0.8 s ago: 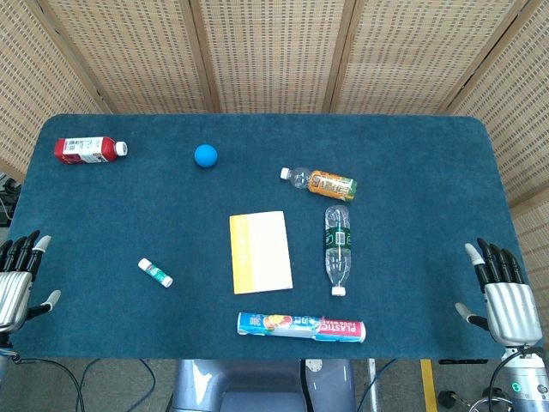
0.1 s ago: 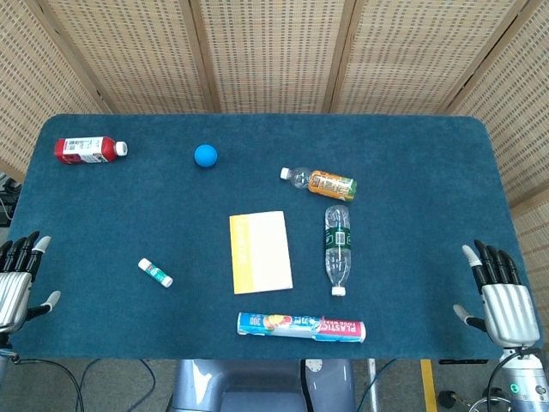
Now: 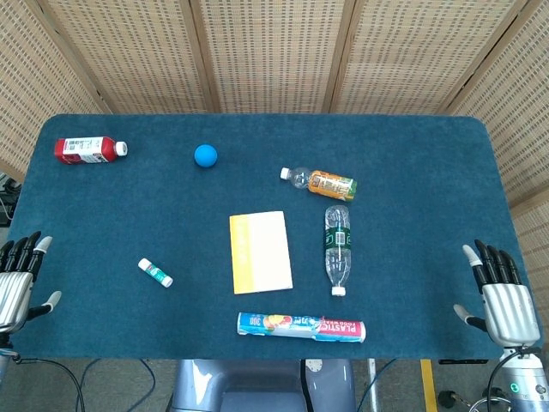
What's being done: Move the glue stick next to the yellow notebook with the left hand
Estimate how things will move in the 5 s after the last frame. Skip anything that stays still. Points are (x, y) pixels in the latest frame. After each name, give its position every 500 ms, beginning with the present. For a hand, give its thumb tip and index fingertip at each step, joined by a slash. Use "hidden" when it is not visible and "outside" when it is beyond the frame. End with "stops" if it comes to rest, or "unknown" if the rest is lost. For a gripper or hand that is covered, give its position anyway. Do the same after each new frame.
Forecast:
white and green glue stick: (155, 272) (155, 272) (155, 272) (155, 272) (155, 272) (155, 272) (154, 275) (154, 276) (168, 264) (190, 256) (209, 256)
left robot hand: (59, 293)/(51, 238) (79, 293)/(81, 251) (98, 291)/(106, 260) (114, 286)/(124, 261) (126, 283)/(139, 260) (136, 283)/(151, 261) (144, 282)/(157, 265) (149, 280)/(158, 266) (162, 269)/(172, 254) (185, 260)/(196, 246) (205, 257)/(219, 246)
right robot hand: (455, 306)/(464, 246) (454, 308)/(461, 250) (453, 310)/(459, 252) (453, 310)/(459, 252) (454, 309)/(460, 252) (455, 308)/(462, 251) (455, 307)/(461, 251) (455, 307)/(461, 250) (456, 305)/(464, 248) (461, 302)/(470, 245) (465, 300)/(476, 243)

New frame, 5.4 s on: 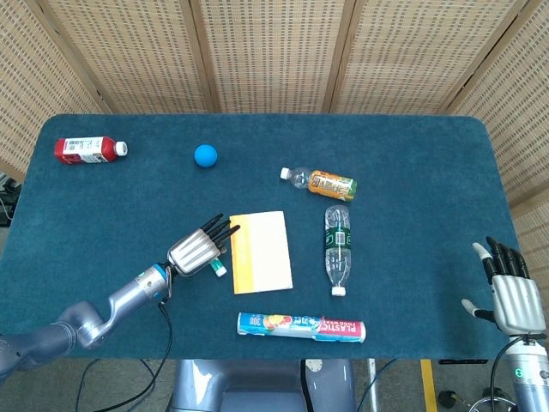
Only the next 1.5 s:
left robot hand: (210, 261)/(224, 251) (216, 257)/(233, 244) (204, 256)/(229, 227) (148, 275)/(159, 230)

